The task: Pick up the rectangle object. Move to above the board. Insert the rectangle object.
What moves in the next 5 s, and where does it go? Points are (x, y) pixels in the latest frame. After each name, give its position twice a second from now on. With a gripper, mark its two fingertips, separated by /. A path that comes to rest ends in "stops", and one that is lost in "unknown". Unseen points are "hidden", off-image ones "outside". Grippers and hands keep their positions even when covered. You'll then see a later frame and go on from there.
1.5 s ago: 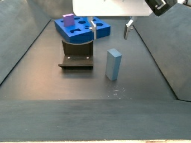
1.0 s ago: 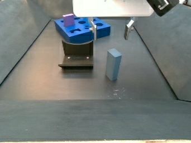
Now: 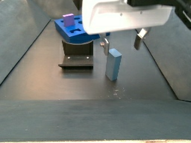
light blue rectangular block: (113, 64) (113, 64) (113, 64) (114, 64) (115, 64) (117, 63) (118, 58) (110, 40) (106, 23) (104, 11) (104, 6)
white robot gripper: (107, 55)/(136, 50) (105, 58)/(134, 53) (104, 60)/(132, 56) (104, 63)/(128, 60) (110, 67)/(123, 65) (113, 69)/(123, 67) (114, 64)/(124, 62) (106, 46)/(116, 45) (101, 28)/(112, 27) (99, 10)/(111, 10) (99, 1)/(111, 1)

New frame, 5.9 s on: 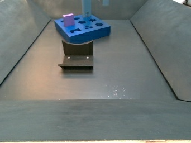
light blue rectangular block: (106, 2) (104, 2) (103, 2) (102, 2) (103, 2) (103, 2) (101, 2) (98, 2) (94, 2) hidden hidden

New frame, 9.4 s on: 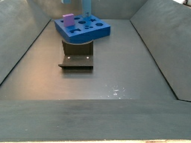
light blue rectangular block: (66, 1) (68, 4) (69, 6) (67, 6) (66, 6) (65, 6) (65, 6) (64, 6) (63, 7) (64, 8) (64, 9)
white robot gripper: outside outside (68, 5)/(68, 3) (67, 6)/(67, 3) (66, 6)/(65, 3) (65, 6)/(65, 3) (64, 6)/(64, 3) (63, 7)/(63, 4) (63, 8)/(63, 6) (63, 10)/(64, 7) (63, 11)/(63, 9)

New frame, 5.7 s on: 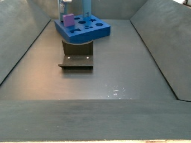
light blue rectangular block: (63, 10) (64, 11) (64, 11) (65, 11) (65, 13) (66, 15) (67, 17) (69, 17) stops
blue board with shaped holes: (82, 29) (82, 29) (82, 29) (83, 29) (83, 29) (84, 29) (85, 29) stops
white robot gripper: (62, 13)/(62, 10) (63, 14)/(63, 12) (63, 14)/(64, 12) (64, 14)/(64, 12) (66, 18)/(65, 15) (67, 21)/(66, 18) (68, 22)/(67, 19) (69, 23)/(68, 20) (70, 23)/(69, 20) (70, 22)/(69, 19) (70, 21)/(69, 18)

